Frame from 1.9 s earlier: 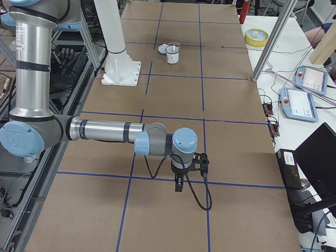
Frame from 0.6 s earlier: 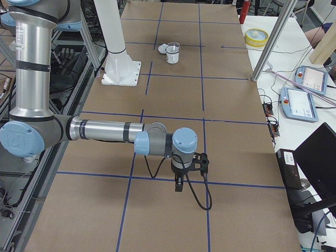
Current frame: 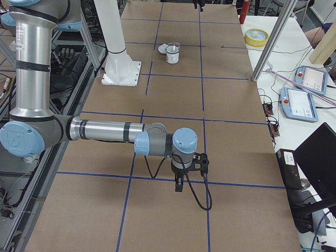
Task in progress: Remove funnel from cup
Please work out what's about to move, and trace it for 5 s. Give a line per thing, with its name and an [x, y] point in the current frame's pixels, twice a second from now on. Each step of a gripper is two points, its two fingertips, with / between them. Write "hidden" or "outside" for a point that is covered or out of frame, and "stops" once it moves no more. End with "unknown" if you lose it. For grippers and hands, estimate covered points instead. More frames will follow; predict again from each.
clear glass funnel: [173, 48] [173, 48] [173, 48] [173, 48] [173, 48] [173, 48] [173, 48] [172, 48] [171, 47] [176, 44] [192, 42]
robot's left gripper: [194, 12]/[200, 14] [190, 27]/[198, 29] [180, 40]/[189, 42] [172, 46]/[181, 49] [173, 48]/[181, 51] [174, 50]/[181, 52] [174, 51]/[179, 53] [174, 51]/[178, 53] [176, 52]/[176, 52] [179, 44]/[179, 45] [196, 36]/[196, 36]

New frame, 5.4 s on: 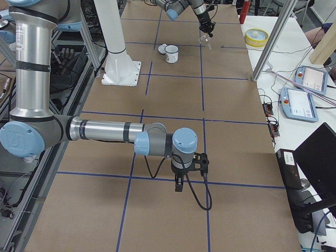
clear glass funnel: [205, 40] [208, 43] [212, 46] [213, 49] [212, 51] stops
robot's left gripper: [210, 39]/[210, 39] [217, 43]/[218, 43] [216, 43]/[217, 43] [214, 47]/[214, 47] [213, 49]/[213, 48] [212, 50]/[214, 48] [207, 49]/[214, 44] [196, 44]/[203, 44] [180, 34]/[187, 37] [163, 39]/[168, 43] [158, 42]/[163, 47]

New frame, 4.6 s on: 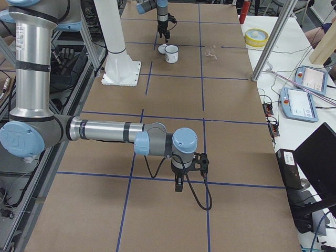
white lid with knob: [164, 49] [164, 49] [164, 49] [164, 49] [164, 49] [165, 47] [170, 41] [173, 38] [173, 42] [173, 44] [172, 45]
robot's left gripper: [160, 40]/[165, 45] [158, 43]/[163, 48] [159, 44]/[164, 49] [160, 45]/[164, 49] [161, 46]/[165, 50] [162, 47]/[164, 49] [167, 39]/[170, 40] [170, 36]/[173, 37] [171, 40]/[174, 42] [171, 43]/[174, 45] [170, 44]/[173, 46]

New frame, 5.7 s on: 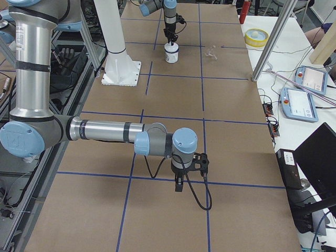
robot's left gripper: [168, 45]/[171, 47] [168, 45]/[171, 47] [168, 45]/[171, 47] [166, 42]/[173, 48] [169, 38]/[175, 43] [185, 20]/[189, 25] outside/[197, 4] outside outside stops

